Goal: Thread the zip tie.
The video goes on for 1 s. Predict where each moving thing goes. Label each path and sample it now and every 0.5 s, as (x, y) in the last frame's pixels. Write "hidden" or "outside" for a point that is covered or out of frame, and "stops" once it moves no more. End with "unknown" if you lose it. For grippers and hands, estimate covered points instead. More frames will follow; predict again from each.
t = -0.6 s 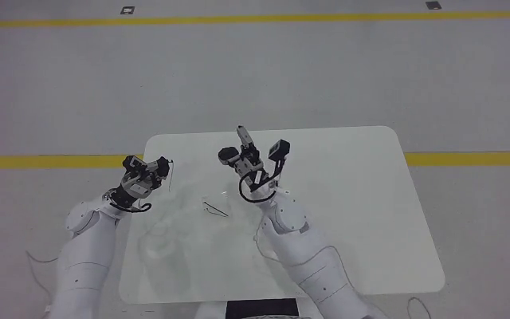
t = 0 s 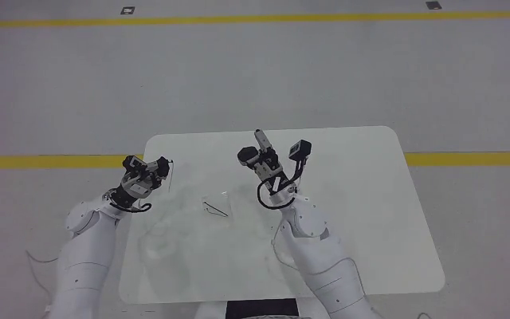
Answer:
thin black zip tie: (171, 173) (178, 180) (177, 182)

